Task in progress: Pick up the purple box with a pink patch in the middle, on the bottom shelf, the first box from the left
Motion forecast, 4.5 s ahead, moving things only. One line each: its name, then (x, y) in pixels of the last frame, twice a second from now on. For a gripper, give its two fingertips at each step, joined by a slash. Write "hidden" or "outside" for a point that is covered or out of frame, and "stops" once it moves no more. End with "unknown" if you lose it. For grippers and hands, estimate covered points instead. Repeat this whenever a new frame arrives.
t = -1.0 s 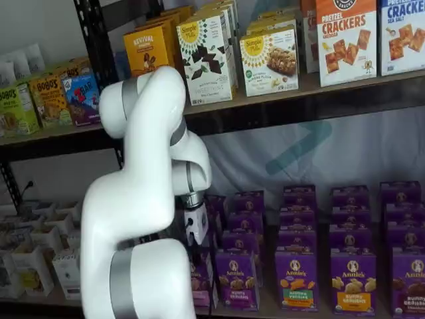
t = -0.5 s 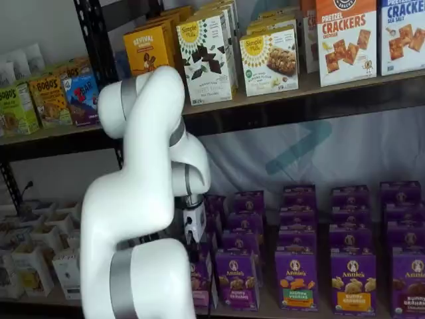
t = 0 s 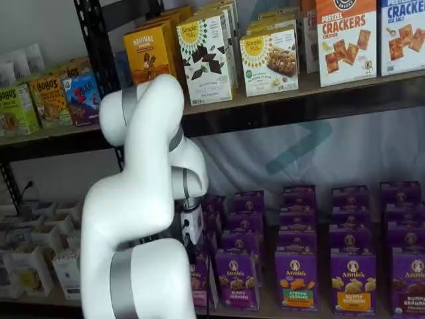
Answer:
gripper: (193, 261)/(200, 242) (194, 266)/(201, 247) (196, 274)/(203, 255) (196, 276)/(202, 258) (196, 276)/(202, 261) (197, 276)/(202, 262) (197, 275)/(201, 264) stops

